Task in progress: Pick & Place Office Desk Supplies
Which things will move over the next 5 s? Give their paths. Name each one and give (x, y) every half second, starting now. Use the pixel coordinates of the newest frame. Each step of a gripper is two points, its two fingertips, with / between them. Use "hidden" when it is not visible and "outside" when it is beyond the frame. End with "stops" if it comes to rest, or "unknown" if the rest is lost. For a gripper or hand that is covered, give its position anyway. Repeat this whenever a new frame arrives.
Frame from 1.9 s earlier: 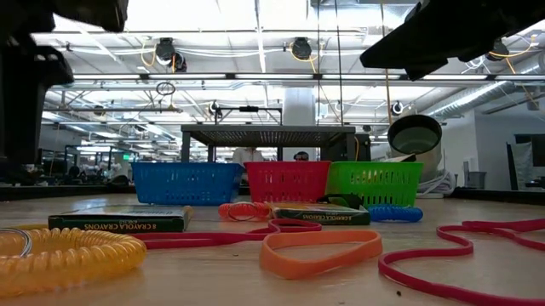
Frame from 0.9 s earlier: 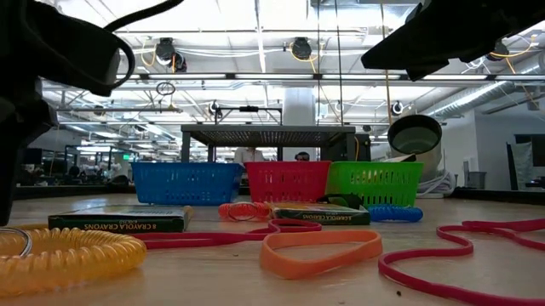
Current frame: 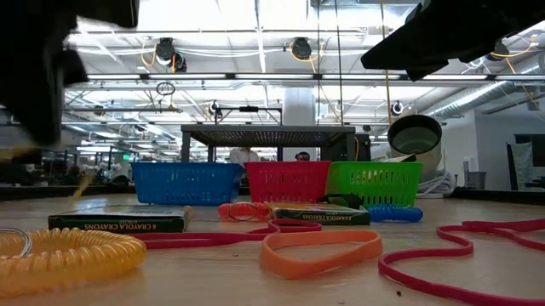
yellow rubber band: (44, 174) (157, 93) (227, 58) (268, 53) (278, 110) (283, 189) hidden hidden hidden hidden hidden
red coil keychain: (245, 211) (245, 211) (245, 211) (245, 211) (245, 211) (245, 211) (245, 211) (245, 211) (245, 211) (245, 210) (226, 198)
robot's left gripper: (57, 148)/(57, 148) (179, 1)/(179, 0) (235, 29)/(235, 29) (268, 23)/(268, 22) (279, 72)/(281, 71) (277, 81)/(284, 76) (268, 89)/(273, 72) (235, 75)/(216, 37) (253, 177)/(249, 179) (245, 208)/(240, 219) (245, 197)/(245, 198)
robot's right gripper: (366, 78)/(366, 78) (358, 76)/(358, 76) outside (338, 31)/(338, 31) (338, 53)/(338, 53) (333, 52)/(333, 52) (326, 42)/(326, 42) outside outside outside outside

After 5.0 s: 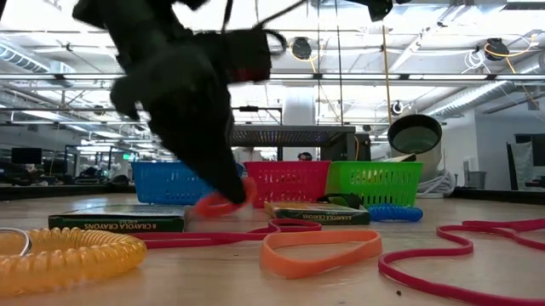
red coil keychain: (226, 198) (219, 48) (207, 59) (195, 70) (187, 78) (191, 141) hidden hidden hidden hidden hidden
robot's left gripper: (245, 197)/(245, 198) (232, 39)/(232, 38) (202, 54)/(203, 54) (205, 70)/(206, 70) (199, 75)/(200, 75) (196, 77)/(200, 78) (198, 75)/(205, 75) (175, 109)/(174, 107) (140, 156)/(133, 160) (115, 200)/(106, 203) (119, 205)/(113, 205)
robot's right gripper: outside outside outside outside (317, 22)/(317, 22) (313, 37)/(313, 37) (313, 39)/(313, 39) (313, 33)/(313, 33) stops

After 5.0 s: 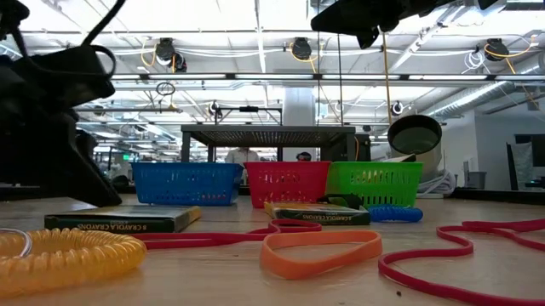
Crayola crayon box: (125, 218) (128, 219) (129, 219) (130, 219) (130, 219) (130, 219) (127, 222) (131, 218) (186, 182) (252, 116) (259, 101)
orange coil keychain: (55, 260) (55, 260) (55, 260) (55, 260) (55, 260) (55, 260) (55, 261) (51, 265) (45, 275) stops
long red rubber band: (209, 235) (209, 235) (209, 235) (209, 235) (209, 235) (209, 235) (208, 236) (205, 239) (196, 243) (198, 238) (196, 238)
robot's left gripper: (119, 205)/(113, 205) (136, 198)/(137, 187) (153, 203)/(162, 187) (157, 202)/(163, 189) (173, 186)/(176, 173) (162, 210)/(169, 200) (150, 216)/(157, 203) (153, 210)/(153, 209) (218, 115)/(218, 114) (254, 37)/(254, 37) (259, 7)/(259, 7)
robot's right gripper: (313, 34)/(313, 34) (313, 33)/(313, 33) (313, 32)/(313, 32) (313, 33)/(313, 33) (313, 33)/(313, 33) (313, 33)/(313, 33) (313, 33)/(313, 33) (313, 33)/(313, 33) (313, 33)/(313, 33) (313, 13)/(313, 13) (316, 22)/(316, 22)

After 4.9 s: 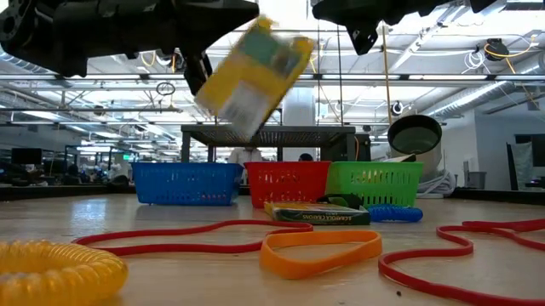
Crayola crayon box: (255, 79) (274, 190) (273, 197) (273, 197) (273, 197) (273, 197) (272, 197) (269, 197) (264, 198) (260, 199) (268, 170)
robot's left gripper: (258, 5)/(258, 5) outside outside outside outside outside outside outside stops
robot's right gripper: (316, 22)/(316, 22) (320, 24)/(317, 35) (318, 17)/(315, 29) (326, 6)/(320, 18) outside/(380, 6) (324, 146)/(324, 136) (335, 207)/(335, 196) (335, 212)/(336, 201) (315, 201)/(316, 189) (309, 214)/(308, 203) (306, 205)/(306, 204)

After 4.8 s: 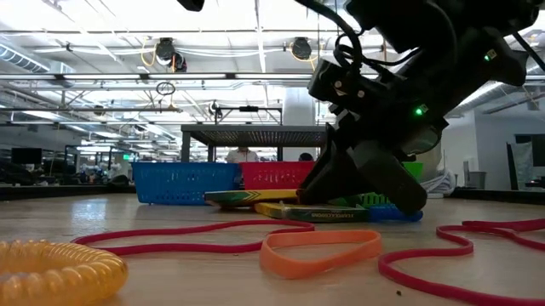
Crayola crayon box: (257, 199) (285, 126) (313, 54) (350, 44) (398, 128) (393, 128) (390, 141) (386, 154) (383, 165) stops
robot's left gripper: outside outside outside outside outside outside outside outside (285, 13)/outside (250, 104)/(270, 57) (241, 183)/(268, 154)
robot's right gripper: (307, 211)/(307, 203) (297, 166)/(297, 166) outside (390, 42)/(390, 42) (426, 109)/(426, 109) (413, 102)/(413, 102) (390, 84)/(392, 87) (353, 53)/(358, 70) (336, 1)/(330, 23) outside outside

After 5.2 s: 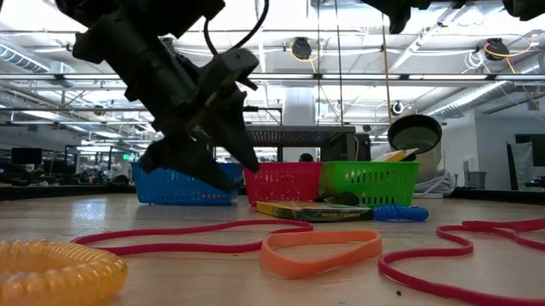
Crayola crayon box: (313, 212) (313, 212) (313, 212) (314, 212) (317, 212) (325, 213) (339, 213) (361, 205) (375, 153) (348, 67) (335, 27)
blue coil keychain: (399, 213) (399, 213) (399, 213) (399, 213) (399, 213) (404, 213) (410, 213) (424, 213) (431, 212) (419, 210) (419, 210)
robot's left gripper: (235, 188)/(260, 169) (234, 186)/(253, 174) (235, 195)/(260, 177) (260, 207)/(286, 185) (267, 201)/(292, 179) (266, 204)/(292, 179) (275, 208)/(301, 180) (285, 197)/(286, 196) (331, 116)/(331, 116) outside outside
robot's right gripper: outside outside outside outside outside outside outside outside outside outside outside/(354, 7)

